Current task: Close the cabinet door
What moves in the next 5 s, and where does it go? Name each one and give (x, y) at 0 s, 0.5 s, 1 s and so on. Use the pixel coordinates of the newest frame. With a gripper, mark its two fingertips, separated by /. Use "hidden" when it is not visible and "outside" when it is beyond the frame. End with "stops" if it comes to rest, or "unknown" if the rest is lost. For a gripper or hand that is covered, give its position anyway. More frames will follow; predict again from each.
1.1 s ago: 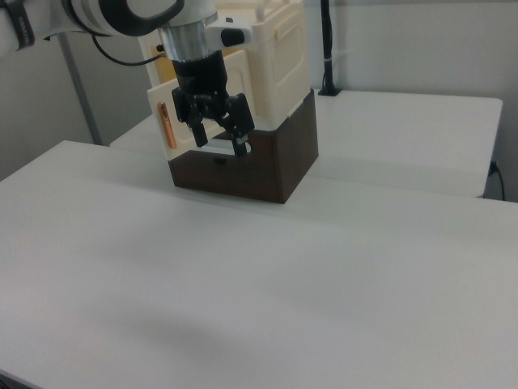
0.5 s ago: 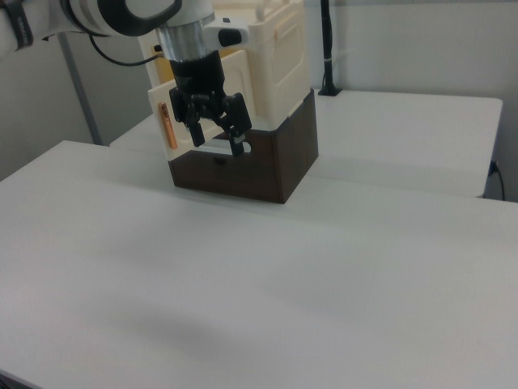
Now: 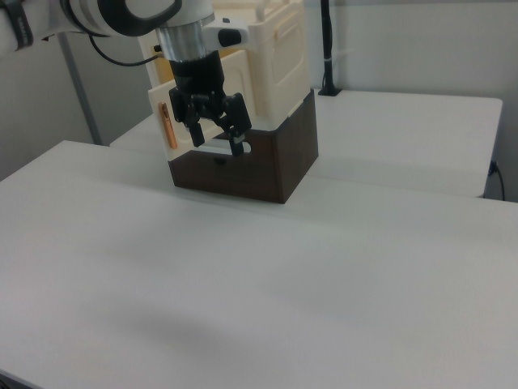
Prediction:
cream cabinet door with orange handle: (205, 103) (205, 103) (205, 103) (205, 103) (205, 103) (205, 103) (202, 99) (199, 93) (198, 89) (200, 85) (202, 81)
gripper: (238, 154)/(202, 145) (238, 154)/(202, 145) (233, 158)/(198, 150) (241, 150)/(207, 142) (242, 146)/(225, 142) (223, 133)/(221, 133) (191, 131)/(191, 131) (171, 112)/(171, 112) (161, 100)/(161, 100) (171, 90)/(171, 90) (175, 81)/(175, 81)

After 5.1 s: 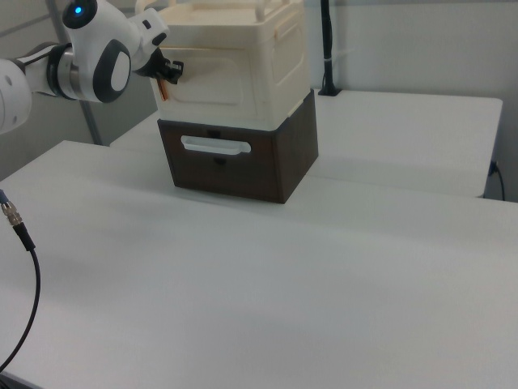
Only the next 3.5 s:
gripper: (176, 80)/(175, 80) (178, 75)/(178, 75) (179, 77)/(179, 77) (178, 89)/(178, 89) (171, 120)/(166, 120) (182, 136)/(156, 130) (175, 153)/(142, 144) (175, 147)/(140, 138)

